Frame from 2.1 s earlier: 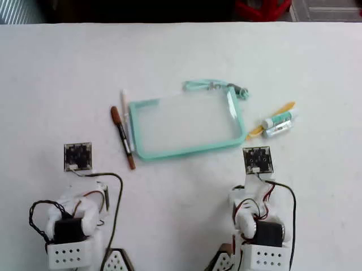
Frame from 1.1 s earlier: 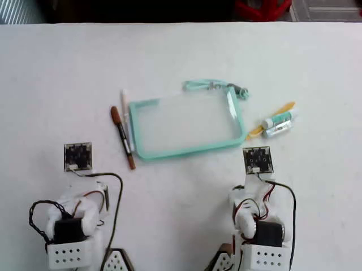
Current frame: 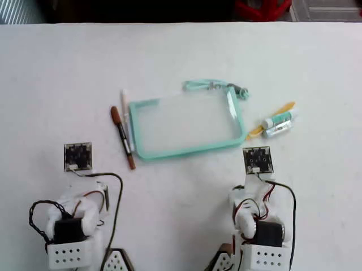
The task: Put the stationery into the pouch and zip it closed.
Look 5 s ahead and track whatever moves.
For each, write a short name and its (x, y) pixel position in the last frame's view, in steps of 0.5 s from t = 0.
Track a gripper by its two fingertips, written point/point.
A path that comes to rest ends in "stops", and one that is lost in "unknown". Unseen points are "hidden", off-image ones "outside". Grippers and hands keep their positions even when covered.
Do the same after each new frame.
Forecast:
left gripper: (83, 173)/(87, 173) (83, 173)/(87, 173) (83, 173)/(87, 173) (83, 173)/(87, 173) (83, 173)/(87, 173) (84, 161)/(89, 161) (95, 149)/(100, 148) (130, 147)/(135, 147) (130, 148)/(136, 148) (116, 145)/(129, 147) (114, 143)/(128, 145)
right gripper: (249, 174)/(253, 174) (248, 173)/(252, 173) (244, 173)/(249, 172) (244, 173)/(249, 172) (244, 173)/(249, 172) (244, 173)/(249, 172) (244, 173)/(249, 172) (243, 173)/(248, 172) (237, 165)/(241, 164) (232, 132)/(236, 131) (231, 124)/(247, 119)

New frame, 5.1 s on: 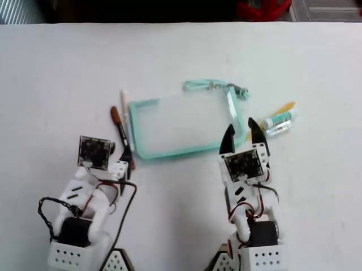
left gripper: (114, 143)/(128, 145) (114, 142)/(128, 143) (114, 142)/(128, 143) (114, 142)/(128, 143) (123, 142)/(137, 146) (139, 142)/(151, 151) (154, 148)/(162, 161) (170, 156)/(172, 173) (173, 152)/(175, 168) (175, 148)/(178, 163) (177, 145)/(181, 159)
right gripper: (231, 124)/(250, 118) (215, 129)/(231, 120) (208, 138)/(223, 130) (204, 145)/(219, 138) (216, 140)/(231, 134) (236, 131)/(252, 128) (254, 128)/(270, 128) (273, 127)/(289, 129) (272, 126)/(289, 128) stops

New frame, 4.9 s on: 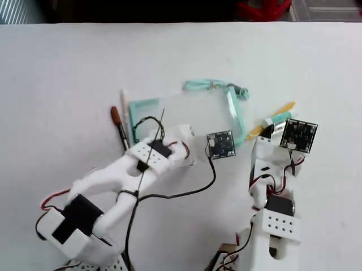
clear pouch with teal trim: (187, 124) (187, 122) (187, 121) (187, 120) (187, 120) (187, 118) (186, 112) (186, 106) (178, 118) (164, 144) (149, 169)
left gripper: (178, 145)/(181, 159) (176, 146)/(179, 158) (175, 147)/(178, 158) (175, 142)/(179, 154) (174, 142)/(176, 154) (175, 140)/(178, 151) (177, 135)/(180, 146) (181, 128)/(184, 135) (179, 122)/(182, 127) (172, 119)/(175, 123) (165, 116)/(169, 118)
right gripper: (272, 124)/(288, 128) (272, 124)/(288, 128) (272, 124)/(288, 128) (269, 124)/(285, 126) (269, 124)/(285, 126) (269, 124)/(285, 126) (269, 124)/(285, 126) (269, 124)/(285, 126) (267, 124)/(280, 126) (264, 125)/(273, 126) (260, 125)/(265, 125)

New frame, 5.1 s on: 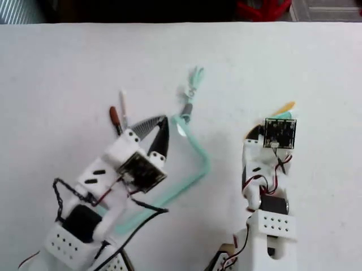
clear pouch with teal trim: (147, 174) (147, 174) (147, 174) (147, 174) (147, 174) (147, 174) (153, 173) (169, 146) (218, 104) (210, 97) (210, 102)
left gripper: (164, 116)/(167, 117) (175, 112)/(181, 116) (182, 104)/(192, 111) (183, 106)/(192, 112) (183, 108)/(191, 112) (184, 109)/(189, 112) (193, 108)/(198, 112) (213, 74)/(218, 77) (257, 34)/(264, 38) (224, 31)/(231, 34) (223, 38)/(230, 42)
right gripper: (260, 125)/(264, 125) (266, 125)/(270, 126) (274, 126)/(277, 126) (271, 126)/(275, 126) (271, 126)/(275, 126) (271, 126)/(275, 126) (271, 126)/(275, 126) (282, 128)/(286, 129) (286, 128)/(290, 128) stops

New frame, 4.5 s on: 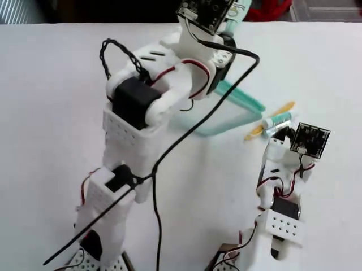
clear pouch with teal trim: (210, 97) (210, 102) (210, 107) (208, 109) (204, 105) (191, 112) (185, 117) (188, 120) (186, 121) (181, 120) (175, 115)
left gripper: (224, 31)/(231, 34) (223, 38)/(230, 42) (222, 46)/(229, 50) (225, 46)/(232, 51) (236, 36)/(243, 41) (208, 59)/(214, 65) (185, 79)/(191, 84) (169, 93)/(176, 98) (157, 94)/(164, 99) (149, 89)/(156, 93) (144, 83)/(151, 87)
right gripper: (286, 128)/(290, 128) (286, 128)/(290, 128) (286, 128)/(290, 128) (286, 128)/(290, 128) (286, 128)/(290, 128) (270, 125)/(274, 125) (261, 110)/(266, 110) (263, 78)/(270, 76) (247, 66)/(257, 60) (237, 67)/(251, 51) (245, 75)/(264, 43)

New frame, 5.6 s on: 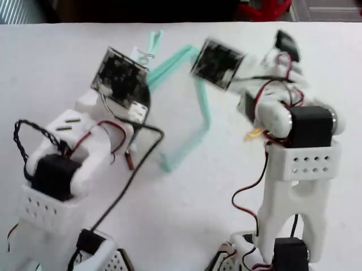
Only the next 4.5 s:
clear pouch with teal trim: (167, 108) (187, 129) (163, 149) (129, 158) (145, 128) (165, 107) (206, 108) (213, 101) (220, 94) (213, 81)
left gripper: (139, 75)/(147, 79) (153, 114)/(161, 120) (137, 103)/(146, 108) (132, 78)/(142, 83) (136, 55)/(148, 60) (160, 21)/(170, 26) (222, 20)/(231, 25) (233, 15)/(242, 22) (244, 11)/(253, 18) (239, 4)/(248, 9)
right gripper: (255, 85)/(280, 34) (267, 60)/(293, 43) (240, 84)/(258, 63) (245, 96)/(261, 75) (266, 82)/(291, 69) (267, 83)/(292, 71) (296, 86)/(321, 80) (289, 102)/(318, 101) (281, 119)/(315, 123) (256, 132)/(292, 130)

